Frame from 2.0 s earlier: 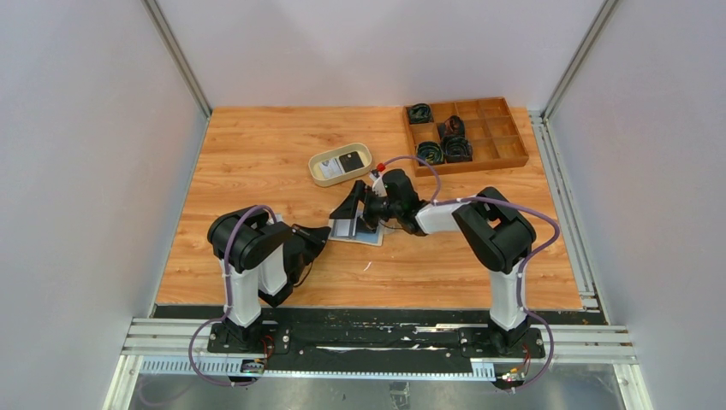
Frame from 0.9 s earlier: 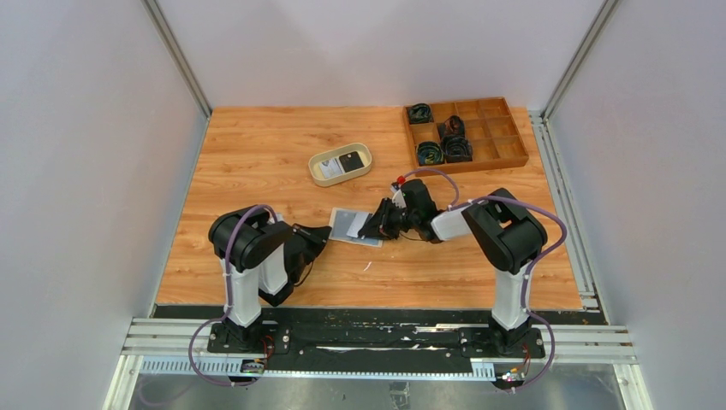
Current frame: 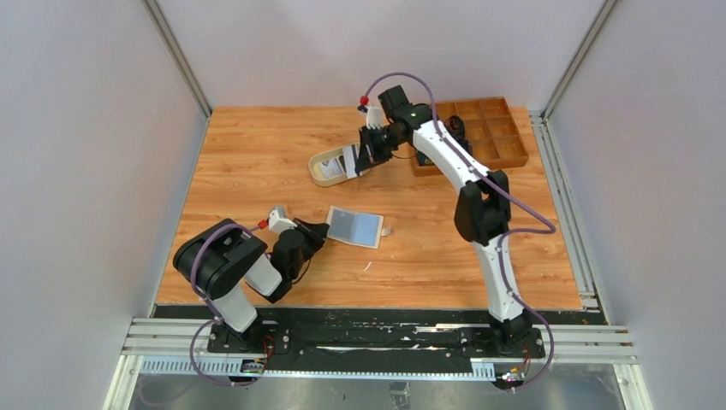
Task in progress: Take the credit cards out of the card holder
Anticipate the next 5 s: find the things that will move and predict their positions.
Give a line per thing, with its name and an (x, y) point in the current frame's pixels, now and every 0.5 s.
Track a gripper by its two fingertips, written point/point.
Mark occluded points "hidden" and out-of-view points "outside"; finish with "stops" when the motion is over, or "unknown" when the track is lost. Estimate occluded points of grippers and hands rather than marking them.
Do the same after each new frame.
beige oval tray: (340, 164) (340, 165) (343, 166) (348, 167) (362, 172) (373, 177) stops
silver card with dark stripe: (351, 161) (344, 144) (348, 148) (358, 160) (372, 167) (384, 170) (376, 157) (361, 165) (360, 167) (359, 171) (358, 176)
robot's right gripper: (356, 170)/(356, 170) (347, 151)/(347, 151) (352, 152)/(352, 152) (364, 167)/(364, 167) (380, 170)/(380, 170) (389, 183)/(389, 183) (374, 148)/(374, 148) (358, 174)/(358, 174) (357, 175)/(357, 175) (360, 180)/(360, 180) (363, 184)/(370, 185)

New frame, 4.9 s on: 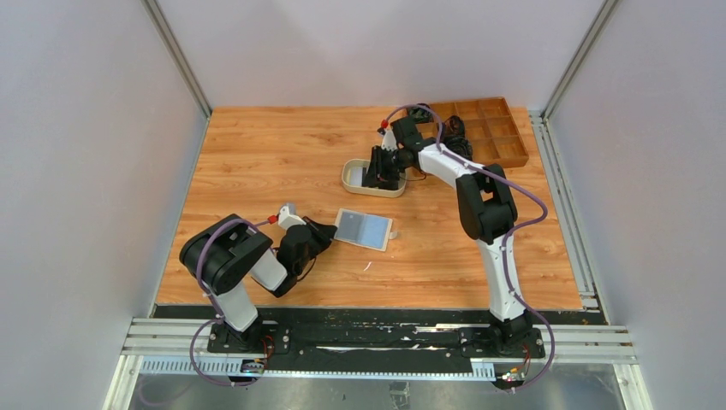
card holder with clear sleeves: (364, 230) (365, 229) (365, 229) (366, 229) (367, 229) (368, 229) (367, 232) (361, 245) (361, 250) (356, 251) (355, 251)
silver card with dark stripe: (358, 176) (358, 176) (358, 177) (358, 177) (357, 177) (357, 183) (356, 189) stops
black credit card: (352, 227) (352, 226) (353, 225) (354, 225) (355, 225) (355, 225) (354, 228) (347, 242) (348, 245) (343, 248) (342, 248)
robot's left gripper: (335, 227)/(335, 227) (337, 226)/(337, 226) (338, 226)/(338, 226) (338, 226)/(338, 226) (339, 225)/(339, 225) (339, 225)/(339, 225) (339, 227)/(339, 227) (332, 242)/(332, 242) (334, 240)/(334, 240) (328, 246)/(328, 246) (327, 247)/(327, 247)
robot's right gripper: (362, 184)/(367, 184) (368, 173)/(378, 173) (369, 173)/(378, 174) (366, 175)/(374, 176) (362, 174)/(370, 175) (368, 189)/(376, 191) (370, 197)/(377, 197) (369, 169)/(380, 167) (352, 236)/(373, 231) (378, 249)/(401, 244) (384, 255)/(397, 252)

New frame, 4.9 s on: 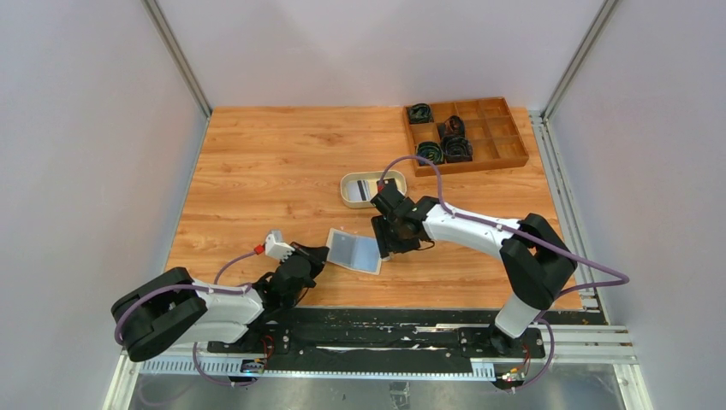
card holder with clear sleeves: (354, 251) (356, 251) (361, 251) (364, 250) (374, 246) (378, 244) (387, 242) (390, 242) (384, 244) (381, 245) (378, 246)
black credit card: (341, 248) (344, 248) (348, 251) (351, 251) (361, 247) (366, 246) (375, 243) (378, 243) (372, 246) (369, 246) (365, 247)
robot's left gripper: (327, 247)/(327, 247) (328, 248)/(328, 248) (326, 252)/(328, 249) (331, 253)/(336, 248) (342, 252)/(343, 248) (348, 252)/(350, 247) (358, 244)/(361, 240) (371, 247)/(374, 241) (365, 250)/(368, 245) (356, 249)/(359, 243) (350, 248)/(352, 246)
robot's right gripper: (382, 256)/(400, 252) (392, 253)/(392, 253) (400, 244)/(400, 244) (400, 242)/(400, 242) (399, 241)/(399, 241) (402, 238)/(402, 238) stops

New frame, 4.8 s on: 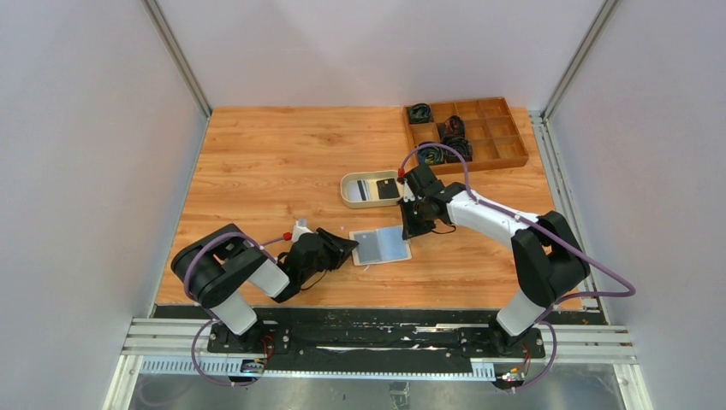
card holder with clear sleeves: (380, 246) (375, 246) (371, 246) stops
robot's left gripper: (352, 249)/(356, 243) (350, 247)/(350, 246) (345, 245)/(345, 245) stops
robot's right gripper: (405, 237)/(405, 237) (404, 237)/(404, 237) (384, 227)/(406, 221) (342, 248)/(366, 236) (341, 249)/(367, 236) (340, 249)/(365, 236) (343, 249)/(368, 237) (349, 245)/(374, 232) (350, 239)/(376, 223) (345, 210)/(372, 194) (347, 236)/(367, 225)

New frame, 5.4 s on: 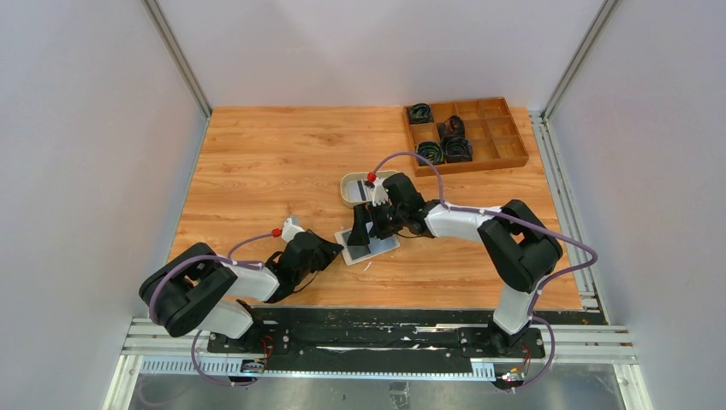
black credit card: (357, 245) (358, 245) (356, 246) (356, 243) (357, 243) (366, 241) (370, 240) (374, 243) (376, 235) (381, 198) (383, 177)
robot's right gripper: (347, 243)/(367, 235) (344, 245)/(363, 239) (344, 244)/(360, 244) (345, 251)/(355, 252) (345, 250)/(356, 252) (356, 237)/(366, 239) (360, 238)/(370, 239) (372, 249)/(378, 249) (380, 248)/(380, 248) (384, 205)/(384, 205) (387, 183)/(387, 183)

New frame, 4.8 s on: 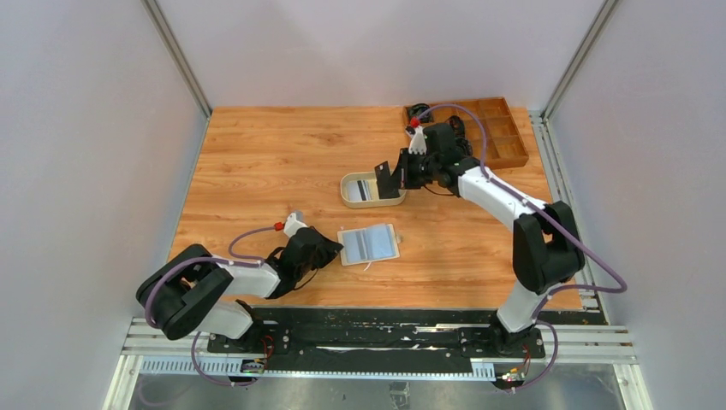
card holder with clear sleeves: (369, 245) (367, 245) (366, 245) (366, 245) (366, 245) (369, 237) (374, 223) (367, 233) (367, 241) stops
robot's left gripper: (341, 245)/(341, 245) (339, 245)/(339, 245) (338, 244)/(338, 244) (338, 244)/(338, 244) (338, 244)/(338, 244) (341, 240)/(341, 240) (355, 209)/(355, 209) (347, 222)/(347, 222) (345, 228)/(345, 228) (343, 241)/(343, 241) (346, 239)/(346, 239)
robot's right gripper: (386, 185)/(386, 185) (385, 181)/(385, 181) (387, 184)/(387, 184) (391, 190)/(391, 190) (391, 188)/(396, 189) (377, 178)/(395, 173) (370, 216)/(391, 208) (380, 215)/(406, 206) (362, 225)/(383, 217) (351, 239)/(367, 237) (358, 248)/(375, 248)

